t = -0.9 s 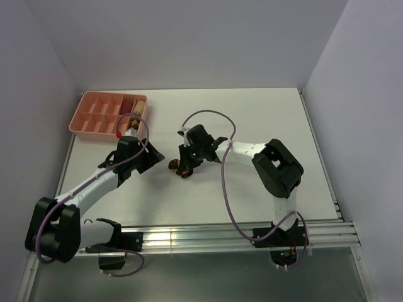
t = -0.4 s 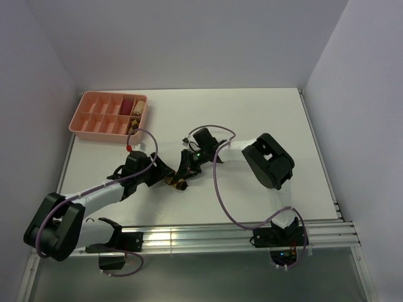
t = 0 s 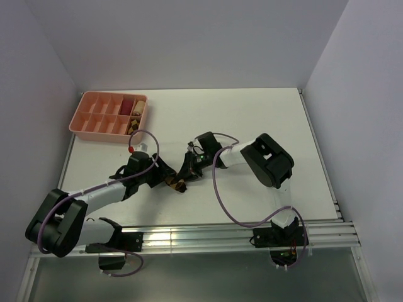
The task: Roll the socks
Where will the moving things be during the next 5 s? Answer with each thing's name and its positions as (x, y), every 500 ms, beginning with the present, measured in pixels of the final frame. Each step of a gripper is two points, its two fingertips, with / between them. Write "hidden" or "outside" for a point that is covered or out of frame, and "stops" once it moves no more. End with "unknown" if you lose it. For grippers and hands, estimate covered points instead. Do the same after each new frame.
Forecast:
brown argyle sock: (176, 183) (175, 181) (176, 179) (169, 164) (141, 132) (124, 123) (121, 120) (120, 125) stops
robot's left gripper: (165, 178)/(174, 171) (167, 176)/(176, 168) (172, 169)/(176, 166) (167, 160)/(172, 158) (136, 119)/(142, 117) (117, 114)/(122, 113) (119, 106)/(124, 106) (119, 115)/(124, 115) (120, 124)/(125, 124) (122, 124)/(127, 124) (117, 121)/(127, 121)
robot's right gripper: (176, 181)/(177, 182) (174, 177)/(175, 178) (174, 174)/(176, 175) (181, 165)/(190, 166) (210, 142)/(224, 139) (218, 139)/(235, 135) (217, 143)/(234, 139) (216, 145)/(233, 142) stops

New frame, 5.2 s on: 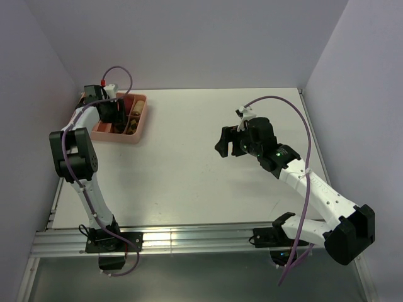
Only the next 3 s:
robot's left gripper: (116, 121)/(127, 120) (116, 117)/(125, 116) (119, 115)/(123, 114) (118, 121)/(125, 119) (58, 74)/(82, 65) (4, 96)/(35, 78) outside/(1, 111)
robot's right gripper: (216, 146)/(232, 143) (215, 147)/(231, 143) (215, 147)/(231, 143) (218, 146)/(234, 142) (255, 106)/(280, 107) (323, 102)/(353, 111) (328, 104)/(359, 113)

